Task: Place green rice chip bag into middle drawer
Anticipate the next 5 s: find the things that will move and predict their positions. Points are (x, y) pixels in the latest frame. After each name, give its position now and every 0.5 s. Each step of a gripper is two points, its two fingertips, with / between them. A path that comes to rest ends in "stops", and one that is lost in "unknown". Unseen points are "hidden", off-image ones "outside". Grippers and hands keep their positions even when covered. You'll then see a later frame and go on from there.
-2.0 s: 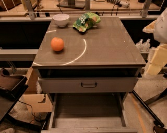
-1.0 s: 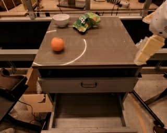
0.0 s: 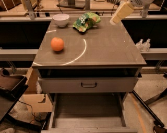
robot gripper: (112, 23)/(118, 7) (106, 23)/(112, 9) (96, 24)/(102, 11) (90, 26)/(96, 15) (83, 28)/(90, 17) (79, 28)/(85, 17) (78, 28)/(84, 17) (77, 28)/(83, 17) (78, 27)/(83, 16) (78, 27)/(83, 16) (80, 24)/(85, 15)

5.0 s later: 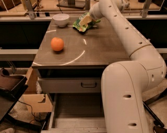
green rice chip bag: (86, 22) (86, 22) (86, 22) (85, 22) (82, 22) (81, 21) (80, 21) (80, 21) (80, 21) (84, 14) (88, 8)
robot gripper: (80, 24)/(85, 15) (80, 24)/(85, 15) (80, 27)/(85, 17) (79, 29)/(84, 18) (79, 29)/(82, 20) (79, 28)/(82, 22) (79, 27)/(81, 23) (79, 27)/(81, 23) (79, 27)/(81, 23) (83, 18)/(85, 14) (86, 9)/(88, 6)

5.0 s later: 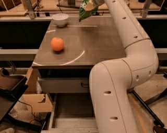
green rice chip bag: (88, 8) (91, 5) (92, 4) (99, 28) stops
robot gripper: (86, 9)/(88, 6) (87, 5)/(89, 2) (88, 3)/(90, 1) outside outside outside (88, 6)/(92, 0) (85, 12)/(90, 1) (85, 13)/(91, 1) (89, 19)/(93, 7) (92, 24)/(96, 12)

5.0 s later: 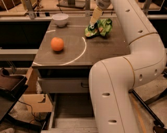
green rice chip bag: (99, 28) (99, 28) (99, 28) (99, 28) (98, 28) (97, 28) (97, 28) (97, 28) (99, 21) (103, 9) (107, 7)
robot gripper: (92, 24)/(96, 12) (93, 30)/(96, 18) (93, 34)/(97, 22) (93, 33)/(96, 25) (94, 32)/(96, 27) (94, 31)/(95, 27) (94, 31)/(95, 28) (94, 31)/(95, 28) (96, 24)/(97, 20) (100, 13)/(102, 9) (103, 11)/(105, 7)

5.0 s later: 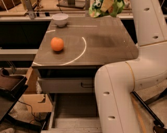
green rice chip bag: (107, 7) (106, 21) (103, 24) (104, 25) (105, 26) (105, 25) (105, 20) (106, 16) (106, 12) (106, 8) (105, 4)
robot gripper: (103, 11)/(105, 7) (102, 24)/(104, 20) (100, 26)/(102, 23) (101, 28)/(102, 24) (101, 29)/(103, 25) (101, 27)/(103, 24) (101, 23)/(103, 19) (102, 19)/(104, 15) (103, 16)/(105, 12) (104, 11)/(105, 7) (104, 5)/(105, 3)

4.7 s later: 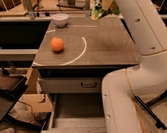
green rice chip bag: (106, 6) (104, 3) (101, 1) (98, 0) (92, 0) hidden hidden hidden hidden hidden hidden
robot gripper: (105, 9)/(106, 5) (104, 3)/(105, 1) outside outside outside outside outside outside outside outside outside

